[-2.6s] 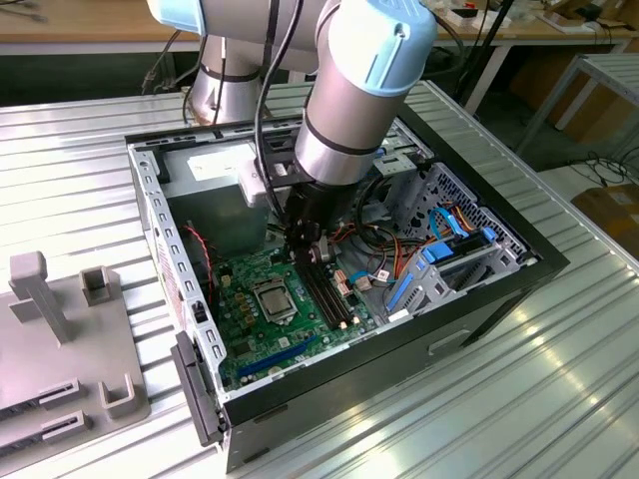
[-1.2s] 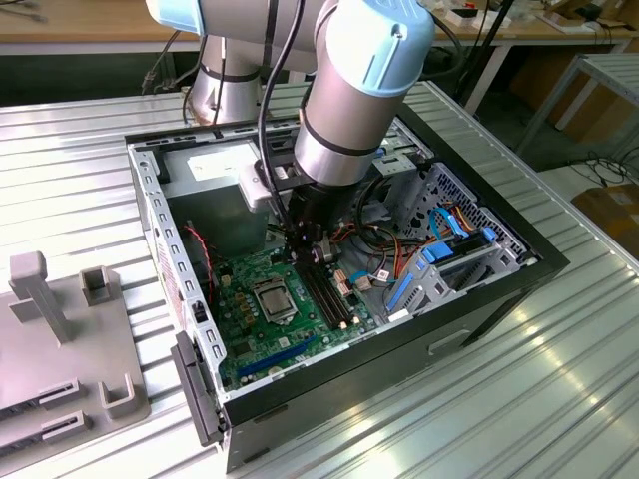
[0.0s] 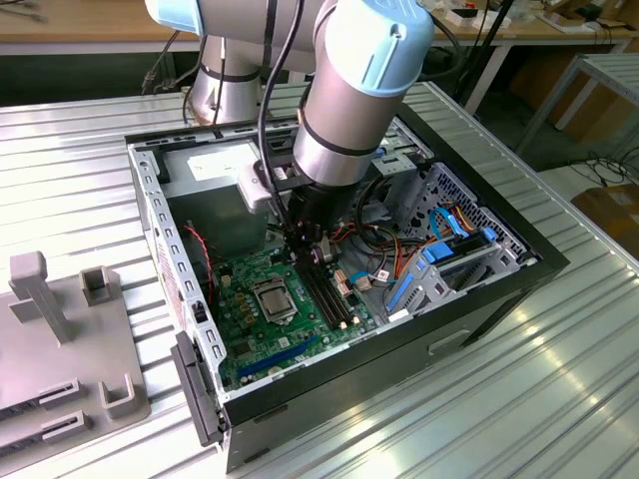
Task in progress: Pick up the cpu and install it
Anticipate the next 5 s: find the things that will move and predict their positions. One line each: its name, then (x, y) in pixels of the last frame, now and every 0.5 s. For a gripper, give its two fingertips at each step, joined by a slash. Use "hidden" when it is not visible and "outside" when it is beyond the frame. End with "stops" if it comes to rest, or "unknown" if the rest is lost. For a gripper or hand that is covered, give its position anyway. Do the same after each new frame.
metal CPU socket retention lever: (284, 266) (284, 269) (285, 271) (286, 273) (287, 275) (287, 276) (288, 277) (289, 280) stops
gripper: (290, 260)/(290, 261) (291, 262)/(291, 262) (292, 265)/(292, 265) (294, 269)/(295, 269) (296, 272)/(296, 272) (296, 274)/(297, 274) (296, 276)/(297, 276) (298, 280)/(298, 280) (299, 285)/(299, 285) stops

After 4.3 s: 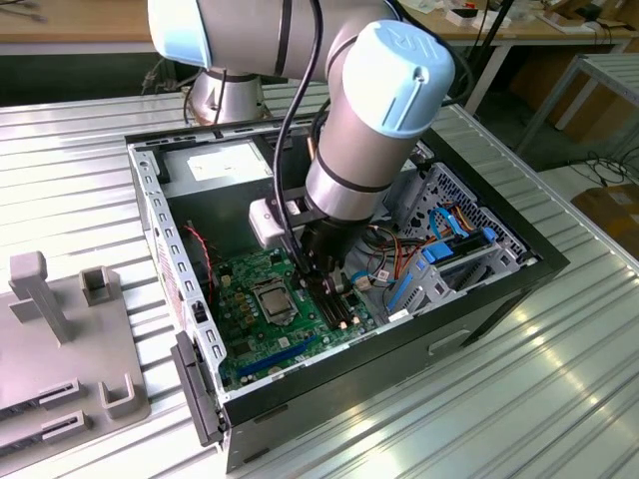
gripper: (299, 286)/(299, 286) (299, 287)/(299, 288) (299, 288)/(299, 289) (298, 290)/(299, 290) (299, 292)/(299, 292) (300, 294)/(300, 294) (300, 295)/(300, 295) (300, 295)/(300, 296) stops

